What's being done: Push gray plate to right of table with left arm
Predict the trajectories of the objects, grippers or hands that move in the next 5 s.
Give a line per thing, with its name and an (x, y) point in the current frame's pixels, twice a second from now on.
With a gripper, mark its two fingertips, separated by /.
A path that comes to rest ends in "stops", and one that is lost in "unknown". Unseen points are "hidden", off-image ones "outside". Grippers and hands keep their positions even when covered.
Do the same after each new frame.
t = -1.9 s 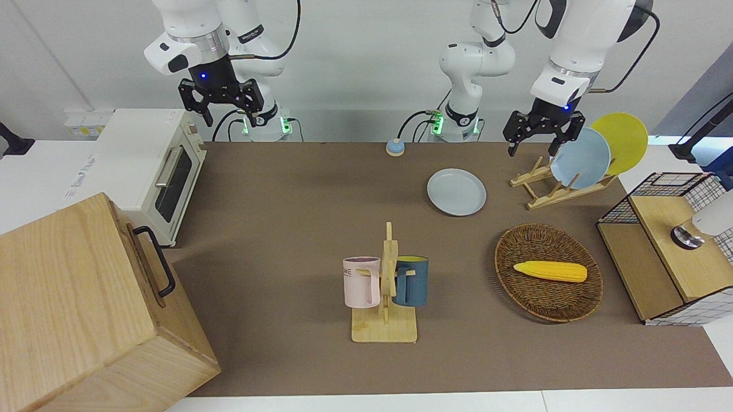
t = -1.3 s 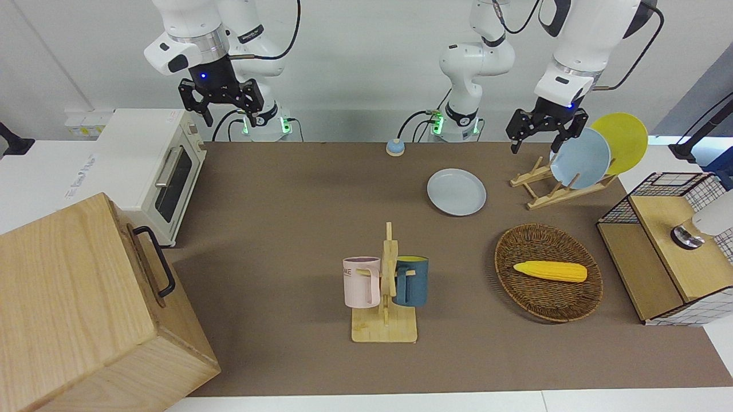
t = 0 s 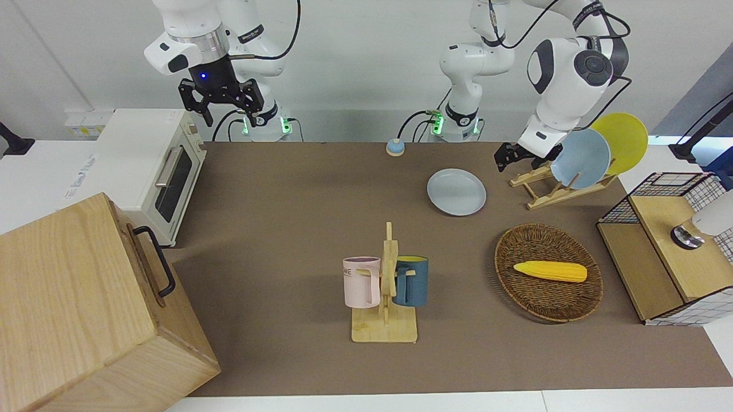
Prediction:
gray plate: (457, 191) (457, 191) (457, 191) (457, 191) (457, 191) (456, 191) (454, 191) (454, 191) (442, 193) (427, 194) (414, 195)
robot's left gripper: (501, 169)/(532, 166) (490, 177)/(518, 175) (479, 183)/(504, 181) (473, 182)/(497, 180) (472, 184)/(492, 183) (473, 186)/(490, 184) (477, 187)/(478, 187) (477, 187)/(478, 187) (465, 188)/(466, 188) (449, 188)/(450, 188) (437, 187)/(437, 187)

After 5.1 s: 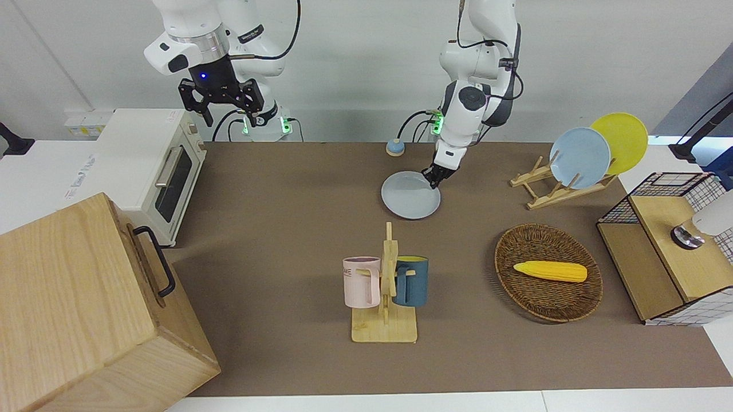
gray plate: (411, 195) (393, 194) (374, 193) (354, 192) (343, 191) stops
robot's left gripper: (433, 187)/(434, 187) (414, 185)/(415, 185) (397, 186)/(398, 186) (378, 186)/(379, 185) (367, 186)/(368, 186) (366, 186)/(370, 185) (356, 185)/(380, 181) (375, 182)/(400, 176) (382, 181)/(407, 176) (421, 177)/(449, 171) (474, 161)/(507, 158)

